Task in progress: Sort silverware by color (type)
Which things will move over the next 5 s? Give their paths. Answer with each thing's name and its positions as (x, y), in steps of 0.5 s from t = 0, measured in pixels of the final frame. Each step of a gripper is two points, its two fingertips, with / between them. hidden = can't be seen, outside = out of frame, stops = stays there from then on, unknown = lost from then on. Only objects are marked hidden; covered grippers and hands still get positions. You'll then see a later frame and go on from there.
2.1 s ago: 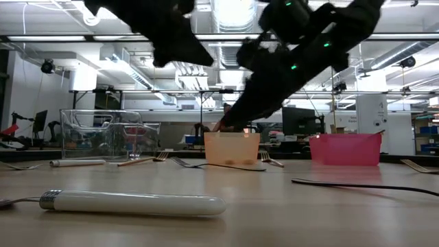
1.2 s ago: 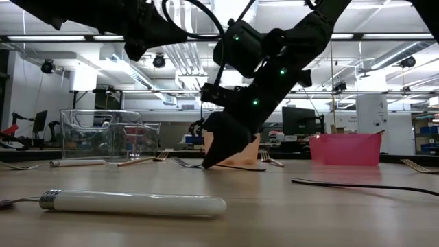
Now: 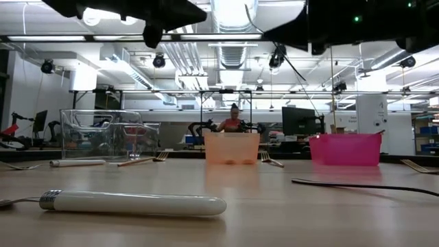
black metal fork: (274, 43) (267, 33) (262, 28) (255, 27) (248, 32) (244, 37) (244, 40) (244, 38) (244, 33) (244, 25) (243, 18)
robot's left gripper: (205, 17)/(206, 16) (249, 15)/(256, 4) (252, 12)/(257, 5) (251, 12)/(251, 11) (250, 11)/(250, 11) (249, 8)/(249, 8) (248, 5)/(248, 5) (250, 3)/outside (242, 9)/outside (236, 14)/(244, 6) outside
robot's right gripper: (264, 36)/(264, 36) (256, 21)/(256, 21) (255, 19)/(255, 20) (238, 21)/(239, 21) (235, 22)/(235, 22) (232, 25)/(239, 24) (233, 34)/(233, 34) (231, 28)/(232, 28) (237, 22)/(238, 22) (233, 18)/(233, 18) (232, 0)/(233, 0)

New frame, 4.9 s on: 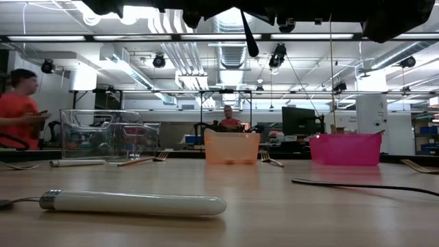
black metal fork: (244, 18) (242, 19) (229, 23) (209, 29) (177, 54) (145, 79) (128, 104) (120, 122) (114, 126) (112, 129) (108, 134)
robot's left gripper: outside outside outside (210, 10)/(210, 10) (161, 64)/(161, 64) (140, 75)/(140, 75) (133, 110)/(133, 110) (127, 122)/(127, 122) (121, 124)/(121, 124) (118, 126)/(118, 126) (113, 136)/(113, 136)
robot's right gripper: (232, 1)/(233, 1) (232, 0)/(232, 0) (232, 4)/(235, 6) (239, 21)/(246, 24) (248, 39)/(253, 39) (260, 58)/(264, 58) (268, 75)/(270, 74) (269, 78)/(272, 76) stops

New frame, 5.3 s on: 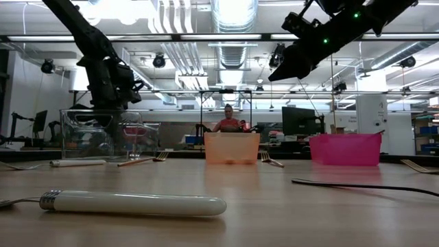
black metal fork: (106, 137) (105, 138) (105, 140) (105, 141) (105, 142) (104, 148) stops
robot's left gripper: (112, 137)/(112, 137) (112, 137)/(112, 137) (114, 138)/(114, 138) (115, 139)/(115, 139) (113, 142)/(114, 141) (112, 142)/(115, 141) (121, 122)/(124, 121) (162, 74)/(163, 72) (184, 40)/(186, 38) (198, 36)/(199, 34) (196, 41)/(197, 39)
robot's right gripper: (269, 79)/(272, 77) (269, 79)/(272, 77) (269, 79)/(272, 77) (269, 79)/(272, 77) (269, 79)/(272, 77) (269, 79)/(272, 77) (270, 80)/(273, 78) (273, 88)/(276, 89) (264, 63)/(267, 69) (291, 104)/(297, 107) (279, 134)/(288, 134)

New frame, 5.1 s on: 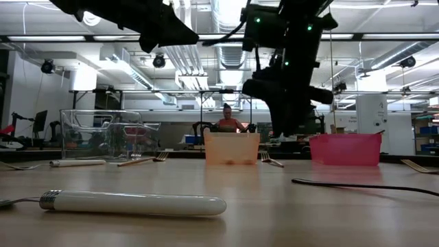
gold fork: (272, 161) (272, 161) (272, 161) (272, 161) (272, 161) (302, 162) (319, 166) (319, 166) (319, 166) (319, 166) (319, 162)
robot's left gripper: (196, 40)/(197, 38) (193, 30)/(194, 27) (193, 29)/(194, 27) (193, 29)/(194, 27) (193, 29)/(194, 27) (193, 29)/(194, 26) stops
robot's right gripper: (277, 137)/(285, 136) (275, 140)/(286, 139) (270, 155)/(281, 152) (276, 167)/(285, 164) (286, 170)/(288, 169) (323, 166)/(325, 165) (345, 169)/(349, 168) (321, 151)/(327, 150) (288, 150)/(294, 149) (292, 167)/(298, 167) (300, 178)/(301, 178)

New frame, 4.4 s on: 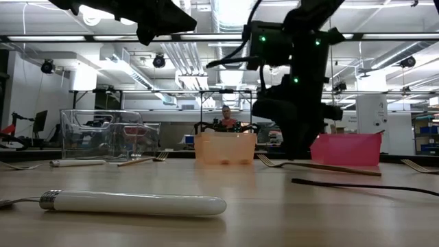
gold fork: (319, 166) (319, 166) (320, 147) (320, 128) (325, 111) (331, 95) (342, 96) (353, 102) (358, 119) (355, 122) (353, 133)
robot's right gripper: (291, 160)/(298, 159) (299, 179)/(302, 178) (299, 172)/(300, 172) (296, 131)/(296, 132) (294, 95)/(294, 95) (313, 97)/(313, 97) (335, 103)/(336, 103) (341, 113)/(342, 113) (348, 129)/(349, 129) (345, 131)/(345, 131) (344, 141)/(345, 141)

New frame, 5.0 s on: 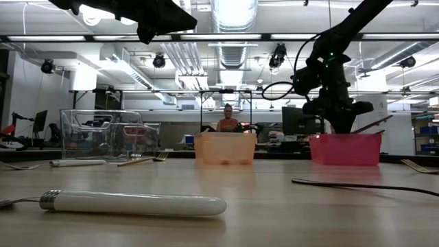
gold fork: (353, 133) (350, 137) (346, 139) (346, 139) (346, 141) (346, 145) stops
robot's left gripper: (194, 25)/(195, 22) (194, 25)/(195, 22) (194, 25)/(195, 22) (194, 25)/(195, 22) (194, 25)/(195, 22) (194, 25)/(195, 23) (194, 25)/(195, 22) (192, 40)/(193, 36) (181, 50)/(182, 43) (119, 50)/(117, 39) outside
robot's right gripper: (344, 141)/(345, 141) (340, 145)/(341, 145) (336, 145)/(336, 145) (336, 145)/(336, 145) (334, 145)/(338, 145) (333, 138)/(339, 138) (315, 108)/(318, 109) (303, 76)/(304, 79) (306, 70)/(305, 73) (297, 51)/(295, 56) (256, 35)/(253, 42)

